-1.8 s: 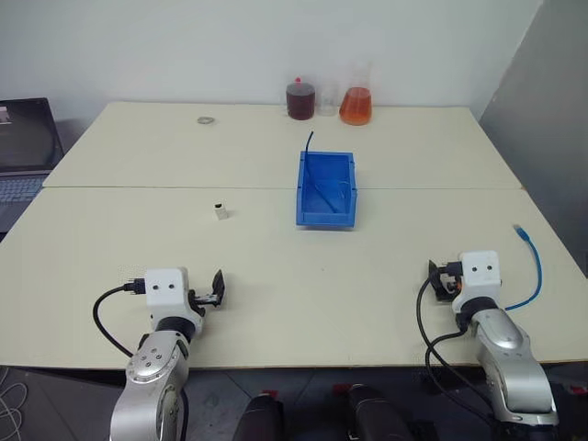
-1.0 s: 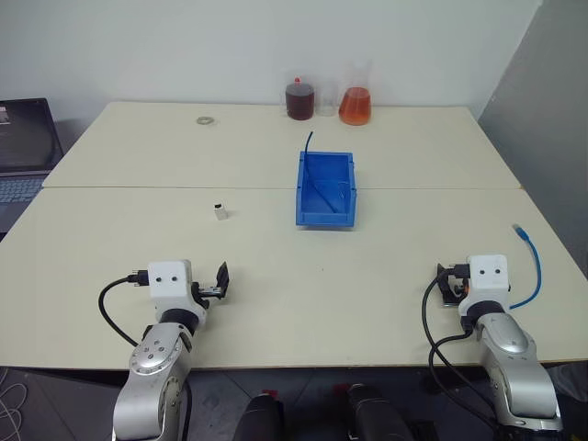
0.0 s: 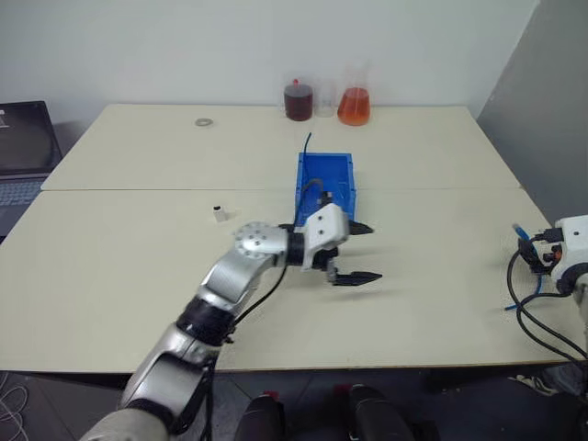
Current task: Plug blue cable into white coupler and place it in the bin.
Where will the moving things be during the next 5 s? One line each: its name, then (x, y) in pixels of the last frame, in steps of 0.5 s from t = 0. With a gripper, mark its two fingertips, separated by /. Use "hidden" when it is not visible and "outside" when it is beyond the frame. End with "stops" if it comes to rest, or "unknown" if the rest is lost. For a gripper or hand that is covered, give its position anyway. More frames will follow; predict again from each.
blue network cable: (538, 267) (536, 266) (534, 266) (451, 268) (368, 271) (320, 276) (321, 277) (321, 277) (320, 276) (317, 269) (344, 217)
left gripper: (375, 231)/(383, 276) (401, 240)/(406, 286) (421, 246)/(423, 294) (332, 276)/(350, 307) (243, 306)/(278, 321) (195, 311)/(237, 318) (221, 288)/(248, 308) (247, 265)/(258, 299) (259, 267)/(263, 291) (262, 269)/(263, 280) (286, 237)/(288, 243)
right gripper: (518, 239)/(537, 234) (519, 246)/(530, 242) (521, 253)/(524, 249) (430, 258)/(433, 254) (339, 263)/(341, 259) (291, 273)/(293, 267) (316, 277)/(321, 262) (340, 280)/(348, 257) (348, 282)/(358, 257) (345, 276)/(357, 253) (334, 248)/(345, 231)

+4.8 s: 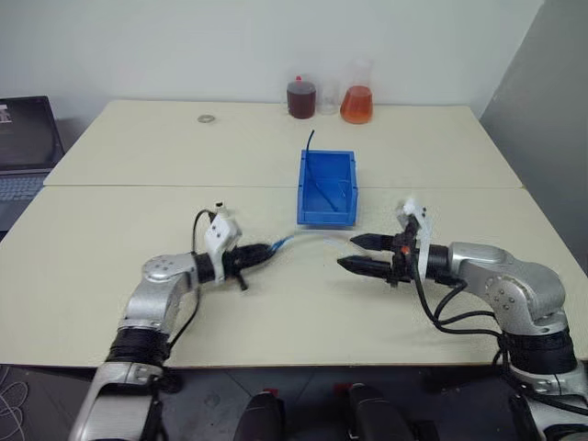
blue network cable: (326, 236) (370, 188) (406, 148) (411, 145) (413, 146) (411, 143) (414, 140) (421, 138) stops
left gripper: (274, 246)/(276, 252) (303, 224)/(306, 229) (327, 207)/(330, 211) (330, 207)/(333, 212) (334, 206)/(336, 209) (331, 208)/(334, 212) (296, 211)/(310, 215) (230, 220)/(263, 223) (213, 216)/(251, 217) (200, 212)/(241, 210) (207, 211)/(232, 210)
right gripper: (336, 261)/(349, 240) (331, 230)/(338, 218) (326, 205)/(328, 201) (325, 204)/(327, 200) (330, 200)/(332, 196) (331, 201)/(332, 198) (337, 198)/(338, 195) (345, 193)/(347, 189) stops

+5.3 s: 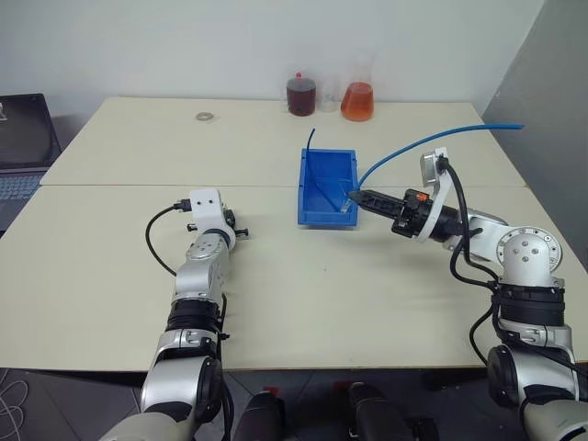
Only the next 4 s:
blue network cable: (421, 141) (415, 152) (377, 191) (365, 219) (353, 248) (342, 277) (343, 268) (343, 258) (347, 238)
small white coupler: hidden (262, 252) (310, 282) (309, 282) (308, 283) (307, 285) (306, 286) (305, 288) (312, 284)
left gripper: (213, 211)/(225, 211) (260, 247)/(272, 259) (312, 278)/(318, 294) (311, 279)/(317, 294) (310, 279)/(316, 294) (309, 280)/(314, 295) (304, 280)/(309, 298) (300, 279)/(304, 300) (294, 266)/(300, 291)
right gripper: (347, 195)/(349, 192) (345, 213)/(346, 209) (324, 254)/(326, 245) (316, 263)/(318, 255) (309, 272)/(310, 264) (301, 283)/(303, 275) (302, 281)/(304, 272) (302, 278)/(304, 270) (309, 271)/(311, 264)

